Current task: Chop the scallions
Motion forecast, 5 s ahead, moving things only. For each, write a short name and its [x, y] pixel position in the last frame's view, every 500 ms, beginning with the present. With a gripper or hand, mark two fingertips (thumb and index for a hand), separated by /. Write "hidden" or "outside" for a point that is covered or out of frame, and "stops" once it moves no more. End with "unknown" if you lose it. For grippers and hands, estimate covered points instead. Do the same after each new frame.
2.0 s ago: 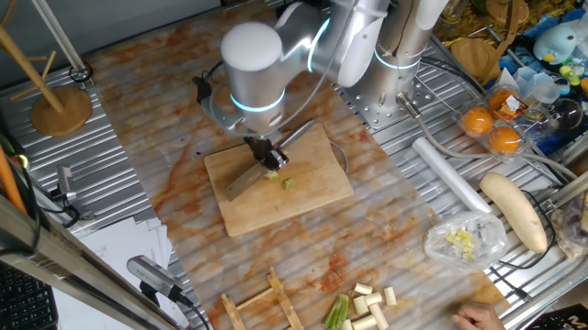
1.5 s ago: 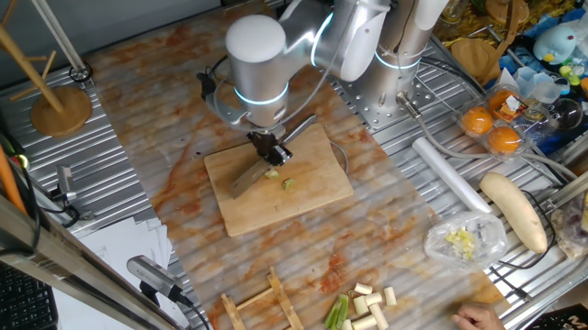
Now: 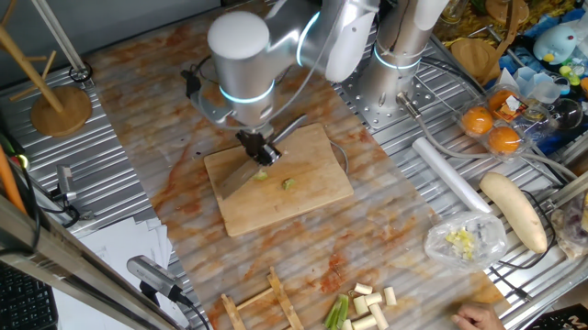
steel kitchen knife: [259, 161] [260, 155] [260, 153] [260, 153] [258, 162] [255, 173] [252, 167] [253, 156] [254, 155] [254, 162] [248, 175]
pale green scallion stalk: [259, 173] [259, 171] [259, 170] [260, 168] [259, 168] [258, 171] [258, 173] [257, 173] [256, 173] [255, 175] [247, 185]
gripper: [262, 167]/[262, 166] [264, 159]/[263, 159] [263, 158]/[262, 158] [262, 154]/[262, 154] [263, 159]/[263, 159] [259, 178]/[259, 178] [257, 172]/[257, 172] [258, 158]/[258, 157] [258, 159]/[258, 158] [259, 163]/[258, 163] [252, 181]/[251, 181]

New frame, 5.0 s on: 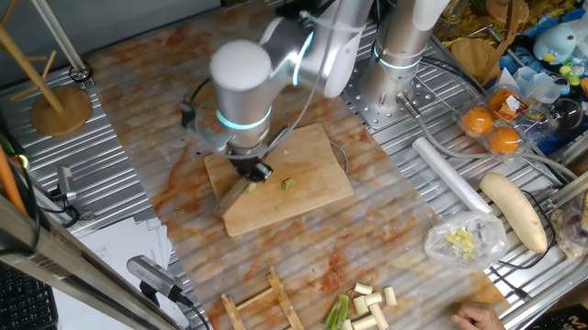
steel kitchen knife: [248, 175] [247, 167] [246, 164] [245, 163] [243, 163] [243, 166] [243, 167] [243, 166] [242, 171] [246, 164] [250, 158]
human hand: [452, 317]/[460, 311] [452, 317]/[460, 311] [452, 317]/[460, 311] [452, 317]/[460, 311] [452, 317]/[460, 311] [452, 317]/[460, 311] [452, 317]/[460, 311] [452, 317]/[460, 311] [413, 280]/[407, 264] [373, 241]/[370, 219] [334, 203]/[334, 173]
gripper: [251, 183]/[250, 182] [254, 168]/[254, 167] [255, 163]/[254, 162] [250, 164]/[250, 164] [246, 168]/[246, 168] [246, 172]/[246, 172] [246, 170]/[246, 170] [244, 176]/[244, 176] [247, 170]/[246, 170] [251, 165]/[251, 165] [257, 157]/[256, 157]

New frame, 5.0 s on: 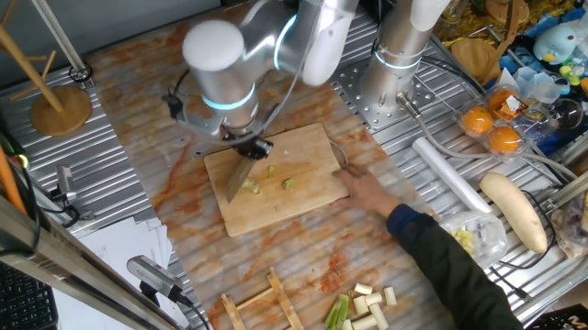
steel kitchen knife: [250, 158] [251, 157] [253, 156] [244, 166] [235, 175] [226, 185] [226, 187] [228, 183] [229, 184] [227, 184] [229, 180]
wooden cutting board: [278, 180] [270, 184] [260, 189] stops
pale green scallion stalk: [246, 183] [238, 188] [228, 193] stops
small green scallion chunk: [288, 184] [279, 188] [269, 192] stops
human hand: [334, 203]/[334, 173] [329, 205]/[328, 178] [324, 209]/[322, 183] [327, 210]/[323, 185] [330, 211]/[325, 188] [334, 213]/[327, 190] [435, 308]/[437, 296] [465, 318]/[472, 312] stops
gripper: [257, 157]/[256, 157] [257, 158]/[257, 158] [256, 159]/[256, 159] [245, 165]/[245, 164] [233, 184]/[232, 184] [232, 184]/[231, 184] [230, 189]/[230, 189] [234, 184]/[233, 184] stops

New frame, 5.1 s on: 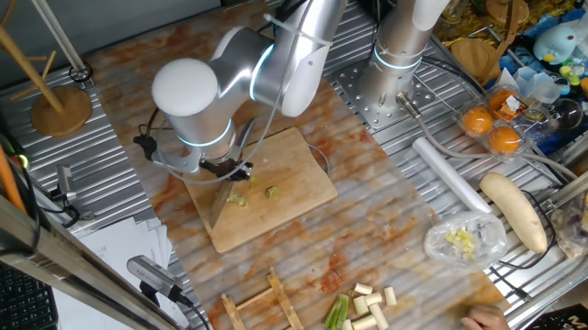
steel kitchen knife: [230, 179] [226, 186] [225, 189] [224, 192] [229, 187] [228, 188] [228, 181] [229, 182] [231, 182] [233, 173] [228, 176]
gripper: [233, 181]/[232, 181] [229, 190]/[229, 189] [228, 193]/[228, 193] [229, 195]/[228, 195] [231, 189]/[231, 189] [232, 188]/[232, 188] [232, 183]/[232, 183] [232, 186]/[231, 186] [233, 185]/[232, 185] [235, 179]/[235, 179] [232, 179]/[232, 179]

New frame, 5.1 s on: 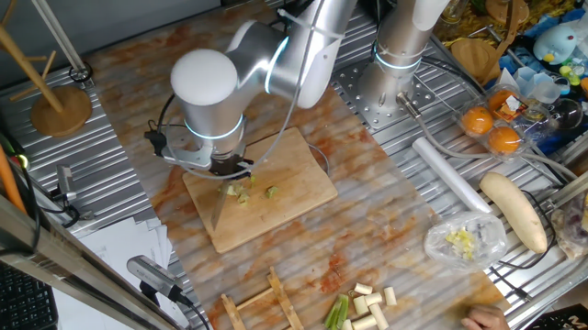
steel kitchen knife: [227, 177] [226, 180] [229, 181] [230, 175] [226, 173] [225, 174] [225, 171] [225, 167] stops
gripper: [230, 180]/[230, 180] [229, 183]/[228, 183] [230, 184]/[230, 184] [231, 179]/[231, 179] [228, 178]/[227, 178] [225, 177]/[225, 177] [225, 176]/[225, 176] [226, 171]/[226, 171] stops

